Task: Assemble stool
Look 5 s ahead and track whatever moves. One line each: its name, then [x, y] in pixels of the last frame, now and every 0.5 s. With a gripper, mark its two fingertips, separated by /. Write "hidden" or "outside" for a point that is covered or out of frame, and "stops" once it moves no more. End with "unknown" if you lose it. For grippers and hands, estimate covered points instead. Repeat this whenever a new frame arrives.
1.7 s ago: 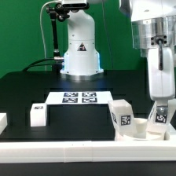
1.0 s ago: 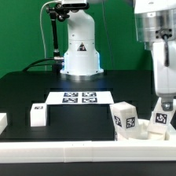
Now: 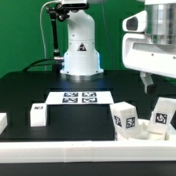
white stool leg: [162, 117] [162, 117] [162, 117] [162, 117] [162, 117] [162, 117] [160, 118] [157, 119] [155, 119] [153, 120] [151, 120]
white stool leg: [125, 121] [125, 121] [125, 121] [125, 121] [125, 121] [125, 121] [123, 120] [120, 118] [119, 117] stops
round white stool seat: [142, 134] [142, 134] [142, 134] [142, 134] [142, 134] [142, 134] [141, 134] [140, 134] stops
gripper: [153, 94]/outside [150, 96]/outside [157, 99]/outside [160, 101]/outside [161, 104]/outside [157, 109]/[165, 101] [157, 108]/[161, 104] [154, 108]/[161, 104] [144, 109]/[158, 107] [143, 108]/[160, 108] [143, 108]/[162, 109]

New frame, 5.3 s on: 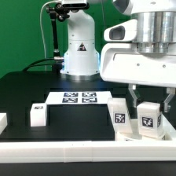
gripper: [143, 107]/[161, 110] [144, 107]/[159, 111] [148, 107]/[156, 111] [152, 106]/[153, 111] [154, 105]/[152, 110] [151, 99]/[153, 109] [148, 96]/[157, 106] [140, 92]/[168, 99] [136, 94]/[171, 97] [133, 98]/[169, 95] [129, 100]/[160, 95]

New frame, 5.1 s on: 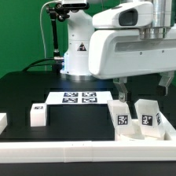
white stool leg: [150, 119] [150, 119] [148, 119] [145, 117] [142, 116] [143, 117] [143, 118] [145, 120] [148, 121] [151, 122] [153, 122]
white stool leg: [121, 118] [121, 118] [120, 117] [117, 115] [114, 113] [115, 113] [117, 113] [119, 113] stops
round white stool seat: [140, 134] [140, 134] [138, 133] [136, 133] [133, 132] [134, 132] [138, 132] [140, 133] stops
gripper: [129, 100]/[158, 95] [141, 103]/[166, 97] [142, 112]/[166, 107] [146, 112]/[159, 110] [144, 112]/[158, 110] [132, 112]/[150, 110] [133, 112]/[152, 111] [135, 114]/[152, 116] [137, 114]/[150, 117] [139, 114]/[146, 118] [143, 114]/[146, 118]

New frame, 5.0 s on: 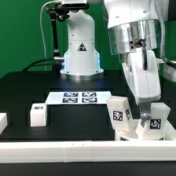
gripper: [143, 114]/[146, 118] [143, 112]/[146, 119] [149, 105]/[156, 113] [145, 107]/[167, 111] [144, 107]/outside [141, 110]/outside [138, 112]/[172, 108] [136, 113]/[165, 109] [143, 112]/[170, 107] [146, 111]/[173, 105] [148, 111]/[170, 105]

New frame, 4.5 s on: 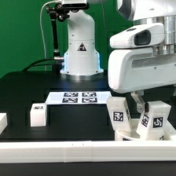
white stool leg: [153, 121] [153, 121] [153, 121] [153, 121] [153, 121] [153, 121] [148, 121] [143, 121] [141, 122] stops
white stool leg: [120, 115] [120, 115] [120, 115] [120, 115] [120, 115] [120, 115] [117, 114] [116, 112] [120, 111] [125, 110] [127, 109]
round white stool seat: [140, 133] [140, 133] [140, 133] [140, 133] [140, 133] [140, 133] [137, 133] [135, 132] [137, 133] [139, 133] [140, 133]
gripper: [146, 111]/[173, 105] [148, 111]/[170, 105] [149, 112]/[160, 105] [153, 113]/[149, 106] [157, 119]/[141, 110] [153, 118]/[144, 113] [147, 118]/[141, 113] [137, 118]/[139, 113] [134, 117]/[141, 113] [130, 116]/[142, 114] [130, 115]/[146, 115]

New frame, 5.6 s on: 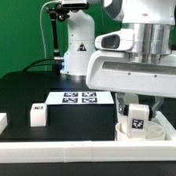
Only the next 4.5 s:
white stool leg: [138, 122] [133, 123] [128, 122] [126, 122] stops
white stool leg: [127, 109] [130, 109] [132, 109] stops
gripper: [129, 115]/[147, 117] [129, 115]/[146, 119] [125, 115]/[139, 119] [120, 113]/[143, 120] [96, 95]/[125, 99] [97, 97]/[128, 101] [48, 100]/[79, 103] [46, 104]/[76, 107] [27, 110]/[58, 111] [13, 111]/[44, 111]

